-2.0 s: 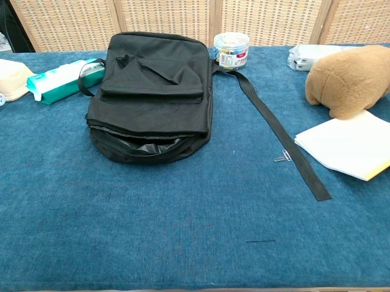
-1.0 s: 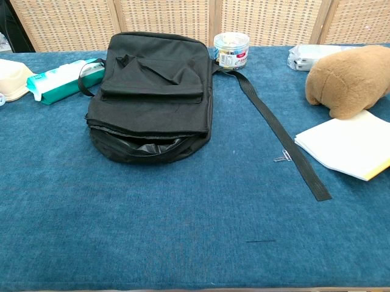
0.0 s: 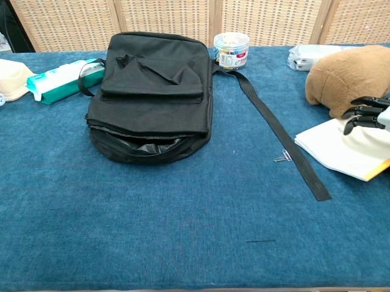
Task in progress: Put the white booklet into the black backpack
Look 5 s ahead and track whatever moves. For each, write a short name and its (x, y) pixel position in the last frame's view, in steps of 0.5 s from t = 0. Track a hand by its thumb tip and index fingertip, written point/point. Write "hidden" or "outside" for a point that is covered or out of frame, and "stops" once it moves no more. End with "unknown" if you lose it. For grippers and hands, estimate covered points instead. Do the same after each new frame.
white booklet with yellow spine: (352, 144) (350, 142) (341, 137) (336, 129) (341, 106) (337, 88) (333, 86) (340, 88) (341, 88) (334, 81) (302, 69)
left robot hand: outside outside outside outside outside (0, 103)/(30, 43) (74, 133)/(119, 68) (117, 142)/(161, 91) (118, 133)/(146, 106) (123, 99)/(143, 81) (160, 55)/(177, 33)
right robot hand: (379, 163)/(345, 134) (378, 157)/(364, 138) (372, 147)/(367, 141) (364, 136)/(362, 130) (364, 105)/(360, 96) (369, 83)/(364, 74) (372, 79)/(366, 70) (379, 81)/(373, 72) (381, 82)/(375, 73) (375, 77)/(370, 67) (335, 68)/(331, 55)

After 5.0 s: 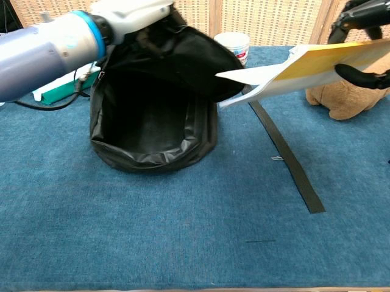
white booklet with yellow spine: (302, 69) (277, 80) (229, 111) (186, 132) (182, 145) (196, 143) (207, 138) (208, 140) (207, 140) (209, 137) (211, 138)
black backpack: (160, 94) (188, 89) (199, 91) (205, 97) (214, 104) (218, 106) (219, 106) stops
left robot hand: (160, 55)/(177, 33) (202, 29)/(210, 9) (209, 20)/(216, 3) (203, 19)/(212, 3) (204, 12)/(212, 0) (204, 18)/(213, 3) (201, 30)/(211, 9) (208, 32)/(218, 10) (213, 30)/(223, 8) (209, 32)/(219, 9) (198, 37)/(211, 13)
right robot hand: (335, 68)/(331, 55) (309, 77)/(304, 64) (266, 104)/(261, 90) (220, 126)/(214, 117) (214, 143)/(209, 137) (222, 146)/(217, 142) (233, 143)/(229, 140) (236, 144)/(229, 144) (235, 140)/(204, 139) (243, 133)/(195, 127) (293, 136)/(240, 121)

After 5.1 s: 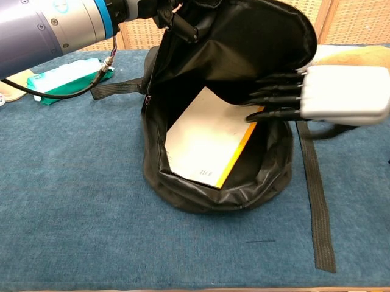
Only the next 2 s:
black backpack: (221, 107) (217, 114) (215, 129) stops
left robot hand: (197, 38)/(210, 13) (187, 53)/(212, 21) (153, 94)/(220, 57) (110, 87)/(152, 0) outside
right robot hand: (300, 136)/(246, 120) (384, 131)/(333, 103) outside outside outside

